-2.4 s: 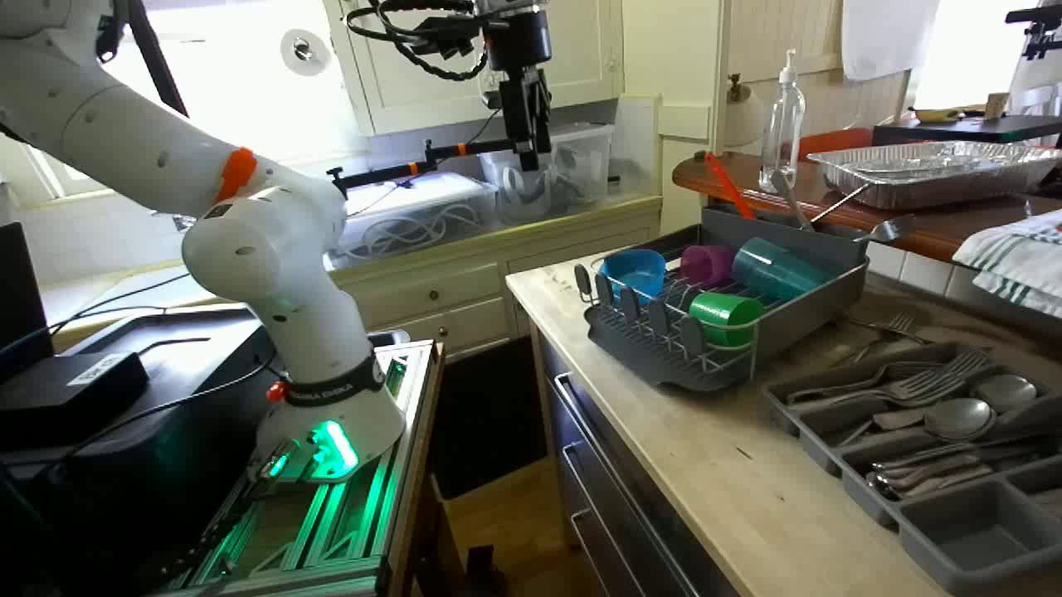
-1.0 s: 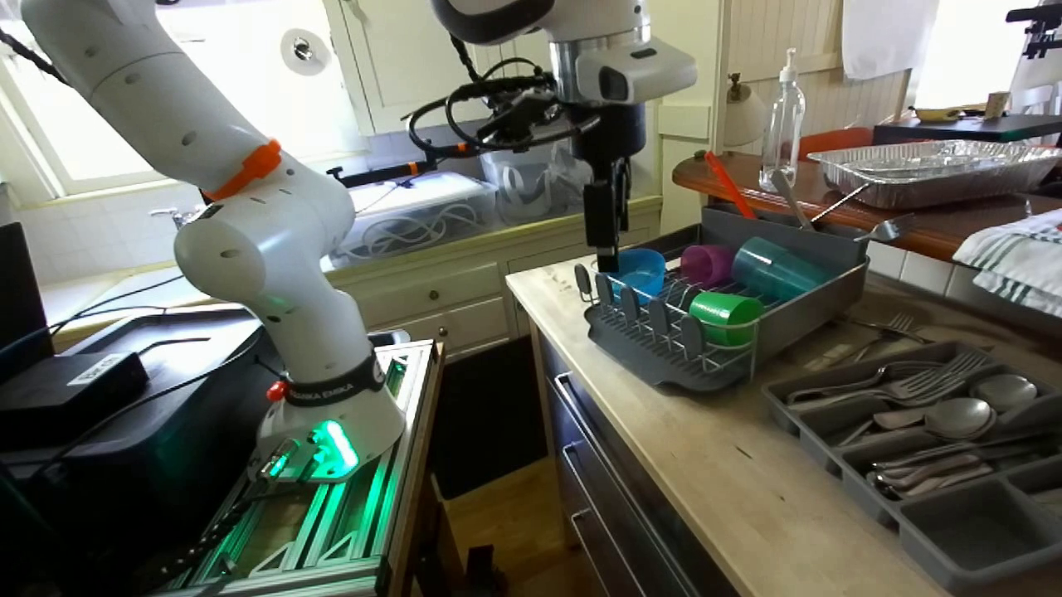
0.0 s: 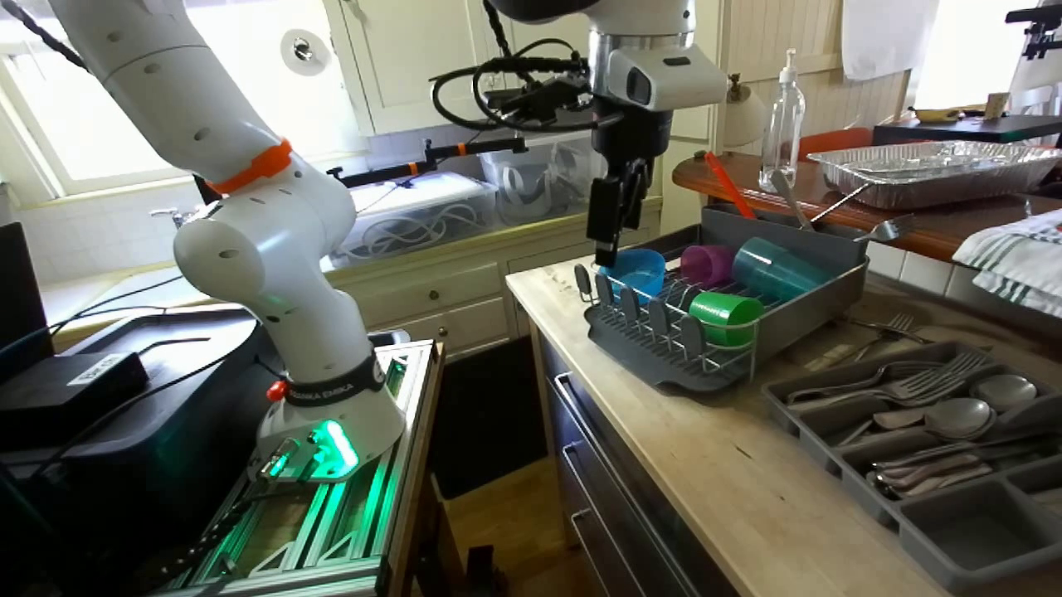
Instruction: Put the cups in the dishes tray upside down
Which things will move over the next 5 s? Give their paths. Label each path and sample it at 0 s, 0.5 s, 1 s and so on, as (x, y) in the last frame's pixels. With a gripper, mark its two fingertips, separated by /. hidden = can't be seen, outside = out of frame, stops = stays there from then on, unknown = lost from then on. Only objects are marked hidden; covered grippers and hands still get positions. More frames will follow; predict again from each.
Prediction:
gripper: (607, 267)/(628, 232) (626, 231)/(661, 208) (609, 226)/(658, 212) (617, 214)/(671, 213) (649, 239)/(706, 241) (663, 242)/(720, 239) (666, 259)/(715, 253) (674, 291)/(723, 284) (677, 302)/(726, 295) (680, 313)/(725, 306) (688, 314)/(722, 308)

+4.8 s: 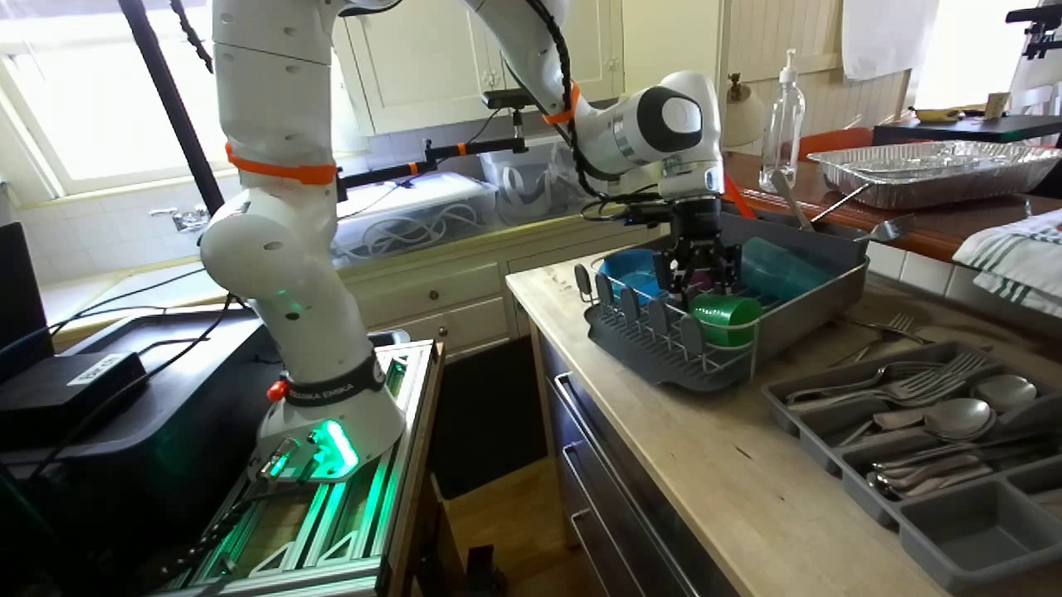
green plastic cup: (725, 318) (726, 298) (720, 290) (721, 277) (702, 282) (694, 288) hidden hidden hidden (707, 310) (707, 310)
gripper: (686, 317)/(720, 312) (686, 292)/(723, 286) (679, 283)/(717, 272) (684, 265)/(722, 250) (666, 260)/(705, 249) (660, 261)/(700, 254) (664, 286)/(707, 287) (680, 285)/(730, 292) (675, 286)/(741, 292) (679, 267)/(746, 252) (690, 250)/(753, 223)

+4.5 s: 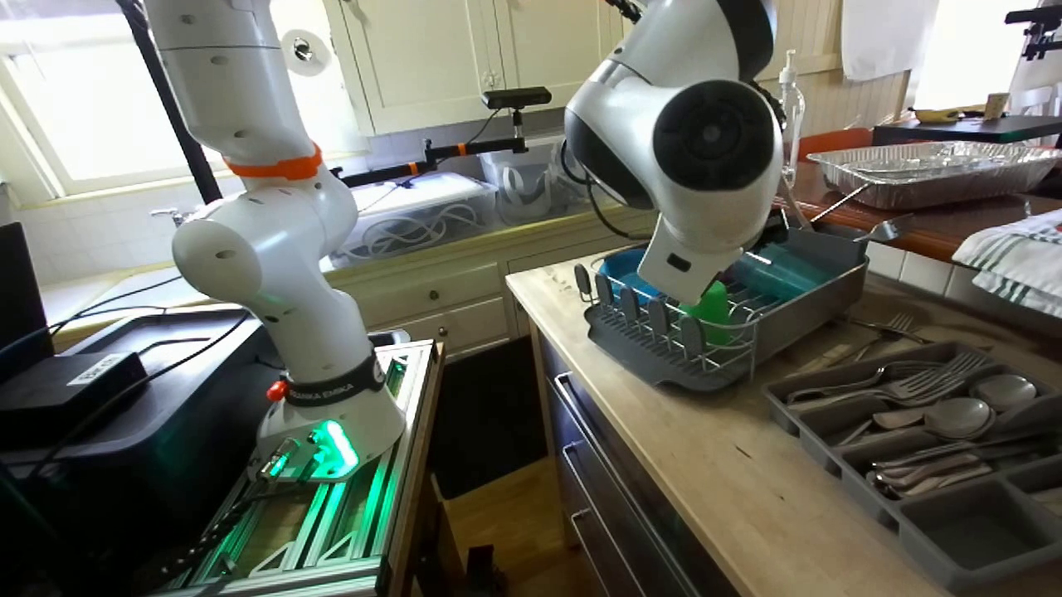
gripper: (680, 266)/(747, 249) (690, 251)/(753, 223) (697, 264)/(757, 232) (747, 242)/(807, 201) (740, 234)/(795, 196) (750, 235)/(798, 198) (763, 253)/(807, 220) (761, 273)/(804, 245) (791, 288)/(837, 260) (816, 268)/(860, 237) (800, 269)/(842, 240)

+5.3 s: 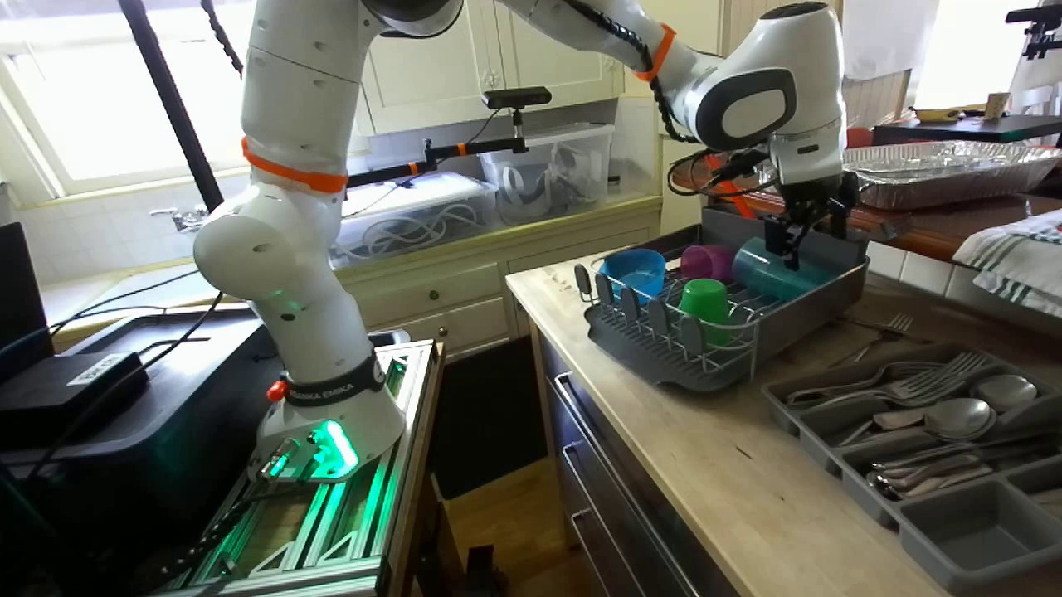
tall translucent teal cup: (782, 275) (782, 275) (782, 275) (782, 275) (782, 275) (782, 275) (780, 275) (780, 275) (784, 274) (789, 264) (794, 249)
gripper: (793, 269)/(835, 240) (776, 277)/(818, 251) (791, 278)/(832, 252) (803, 281)/(839, 255) (802, 284)/(836, 258) (801, 284)/(837, 257) (788, 295)/(827, 267) (770, 311)/(812, 286) (782, 317)/(830, 292) (797, 314)/(834, 295) (802, 284)/(836, 261)

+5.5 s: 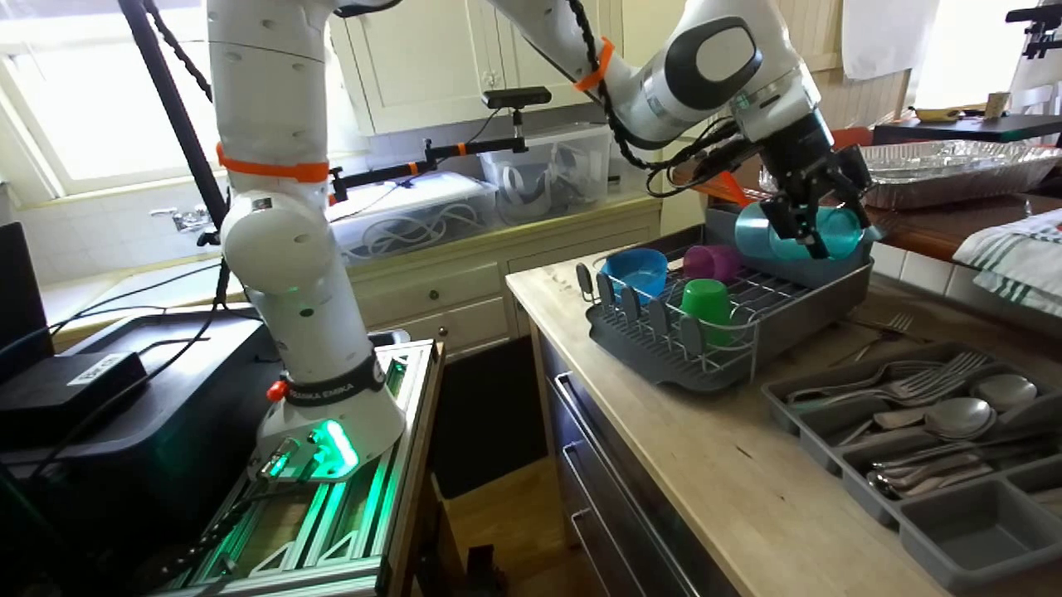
tall translucent teal cup: (798, 232) (802, 218) (805, 205) (808, 197) (809, 194) (811, 190) (800, 207) (792, 228) (792, 241) (792, 253) (796, 243)
gripper: (823, 257)/(858, 230) (838, 215)/(884, 189) (811, 185)/(864, 162) (807, 184)/(860, 162) (826, 174)/(873, 153) (836, 162)/(873, 141) (813, 182)/(848, 166) (804, 215)/(842, 204) (803, 217)/(841, 206) (800, 228)/(842, 218) (799, 213)/(844, 203)

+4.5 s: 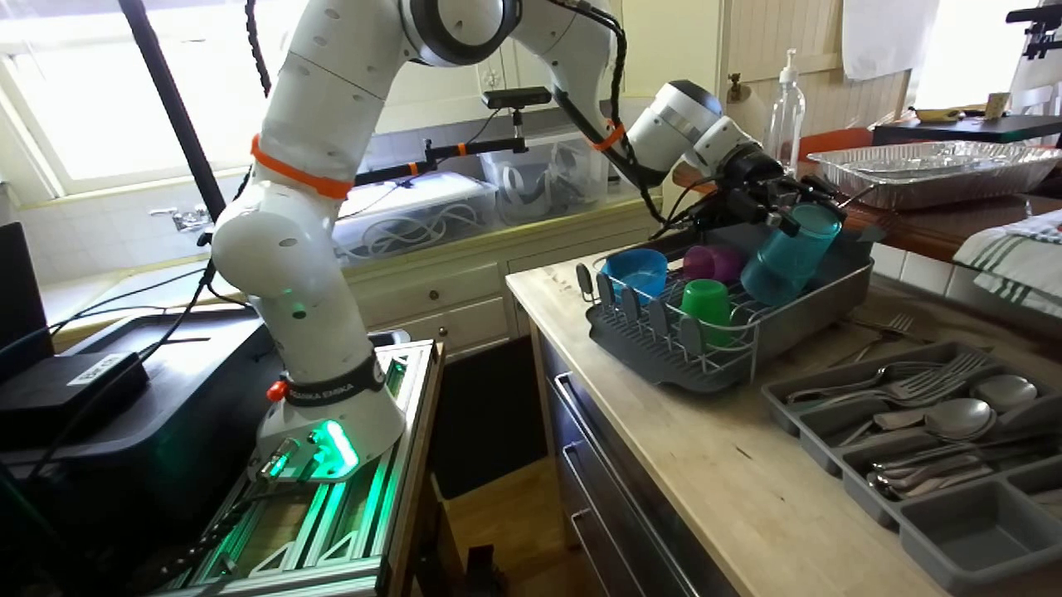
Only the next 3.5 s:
tall translucent teal cup: (792, 254) (795, 244) (816, 227) (818, 237) (819, 247) (818, 254) (815, 259) (812, 265)
gripper: (801, 228)/(842, 218) (798, 214)/(844, 204) (825, 195)/(860, 183) (832, 209)/(863, 193) (832, 224)/(864, 206) (826, 233)/(866, 209) (813, 225)/(856, 197) (786, 193)/(834, 146)

